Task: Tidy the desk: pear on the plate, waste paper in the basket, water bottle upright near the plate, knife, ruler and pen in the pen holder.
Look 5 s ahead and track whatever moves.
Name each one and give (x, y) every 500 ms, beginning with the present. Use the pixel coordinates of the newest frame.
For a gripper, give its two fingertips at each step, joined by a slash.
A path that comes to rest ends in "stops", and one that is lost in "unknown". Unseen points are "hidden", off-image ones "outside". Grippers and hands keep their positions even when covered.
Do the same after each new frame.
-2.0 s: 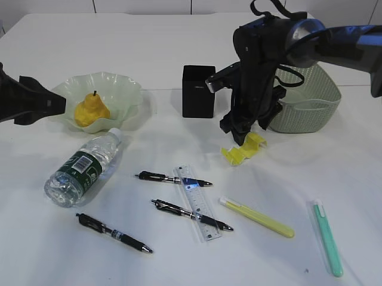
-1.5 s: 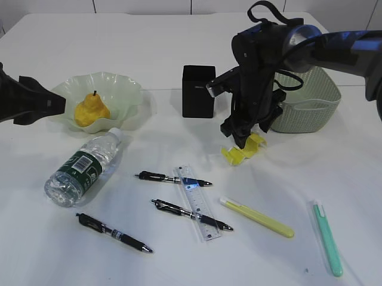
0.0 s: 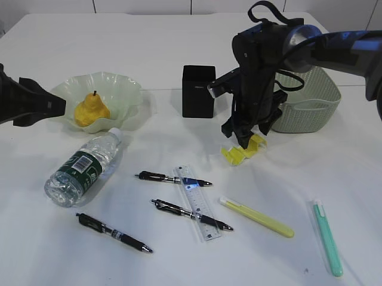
robot's right gripper: (246, 144)/(263, 132) (249, 142)/(261, 135) (252, 141)/(259, 136) (255, 139)/(256, 138) (255, 139)/(257, 137) (251, 141)/(261, 135) (250, 139)/(262, 131) (255, 138)/(267, 130) (252, 141)/(267, 131) (252, 146)/(268, 136) (259, 143)/(262, 141)

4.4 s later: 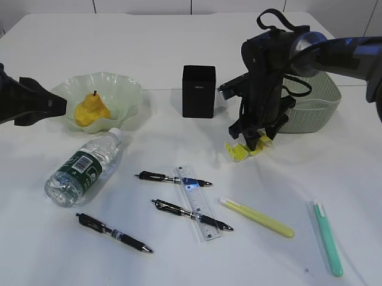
yellow crumpled waste paper: (249, 147) (249, 147) (241, 147) (233, 142) (229, 117) (242, 89) (275, 66) (289, 70) (293, 86) (300, 102) (305, 104)
robot's left gripper: (51, 105)/(65, 106) (51, 105)/(65, 106) (51, 105)/(65, 106) (51, 105)/(65, 106) (51, 105)/(65, 106) (52, 105)/(65, 106) (52, 105)/(65, 106) (50, 103)/(64, 103) (44, 92)/(58, 93) (36, 85)/(50, 88) (30, 76)/(44, 79)
robot's right gripper: (252, 146)/(268, 137) (257, 144)/(263, 140) (252, 139)/(252, 139) (242, 131)/(243, 131) (241, 106)/(241, 106) (249, 69)/(249, 69) (292, 56)/(293, 56) (312, 55)/(312, 55) (305, 69)/(311, 67) (303, 80)/(319, 76) (303, 80)/(319, 77)

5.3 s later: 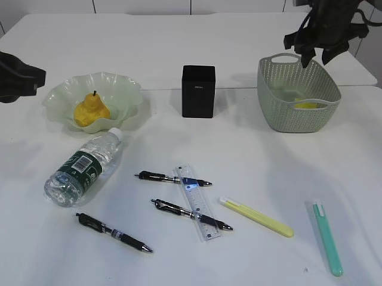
robot's left gripper: (29, 74)/(43, 77) (22, 64)/(37, 68) (8, 46)/(24, 49) outside/(14, 37) outside/(12, 34) outside/(10, 33) outside outside outside outside outside
robot's right gripper: (307, 64)/(324, 61) (310, 44)/(328, 42) (314, 24)/(333, 22) outside outside outside outside (381, 76)/outside (380, 112)/outside outside outside

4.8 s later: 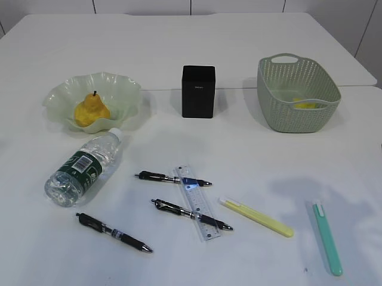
robot's left gripper: outside outside outside (16, 66)/(33, 76) (1, 56)/(20, 60) (8, 45)/(27, 55) (28, 58)/(43, 74) (40, 94)/(54, 107) (56, 86)/(72, 92) (65, 99)/(84, 108) (55, 81)/(83, 92)

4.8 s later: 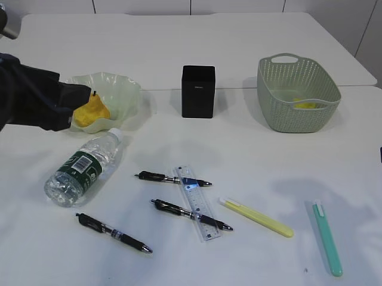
robot's left gripper: (60, 82)/(86, 93) (58, 81)/(85, 91) (74, 91)/(100, 102) (73, 106)/(97, 115) (67, 112)/(91, 120) (68, 123)/(92, 130) (73, 139)/(95, 146) (76, 140)/(99, 147) (86, 135)/(108, 141) (90, 150)/(112, 156) (90, 157)/(112, 164)

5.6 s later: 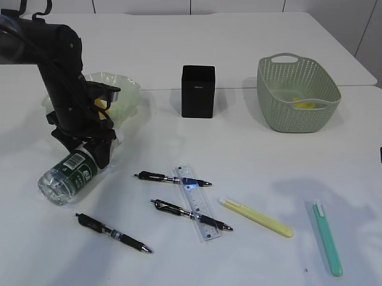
clear water bottle with green label: (79, 167) (78, 167) (77, 167) (74, 168) (75, 158) (74, 155) (72, 153) (67, 160) (65, 156) (63, 151) (63, 150)
robot's left gripper: (81, 156)/(102, 164) (82, 156)/(98, 162) (83, 156)/(99, 162) (80, 160)/(96, 166) (81, 145)/(97, 151) (79, 137)/(96, 142) (78, 146)/(96, 151) (73, 149)/(91, 154) (68, 130)/(86, 135) (69, 142)/(88, 147) (65, 134)/(84, 140)

